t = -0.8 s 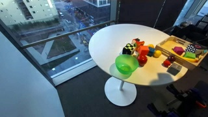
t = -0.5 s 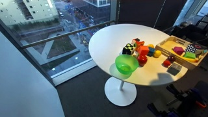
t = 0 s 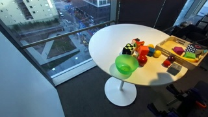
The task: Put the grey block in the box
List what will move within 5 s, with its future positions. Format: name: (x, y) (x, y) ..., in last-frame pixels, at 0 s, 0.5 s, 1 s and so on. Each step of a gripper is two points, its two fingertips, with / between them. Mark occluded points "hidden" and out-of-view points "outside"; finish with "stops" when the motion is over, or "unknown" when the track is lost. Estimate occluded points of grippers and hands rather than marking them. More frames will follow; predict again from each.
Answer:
grey block: (174, 69) (174, 69) (174, 69) (174, 69) (174, 69) (174, 69) (174, 69) (175, 67) (177, 61) (180, 51) (179, 49)
red toy strawberry: (167, 63) (167, 63) (167, 63) (167, 63) (167, 63) (167, 63) (167, 63) (167, 63) (165, 61) (162, 58) (162, 60)
gripper: outside outside/(204, 64) (200, 55)/(193, 63) (193, 59)/(186, 65) (187, 61)/(180, 67) (181, 63)/(175, 69) (178, 65)/(172, 71) (176, 66)/(173, 70) (180, 57)/(176, 61) (184, 48)/(179, 51) (185, 45)/(179, 47)

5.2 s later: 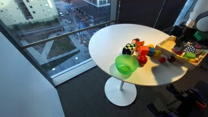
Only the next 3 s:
grey block: (178, 48) (176, 47) (171, 47) (169, 47) stops
gripper: (185, 44)/(178, 46) (184, 42)/(176, 45) (184, 41)/(173, 45) (185, 41)/(174, 46) (192, 39)/(181, 44) (206, 33)/(194, 39) outside/(202, 31)

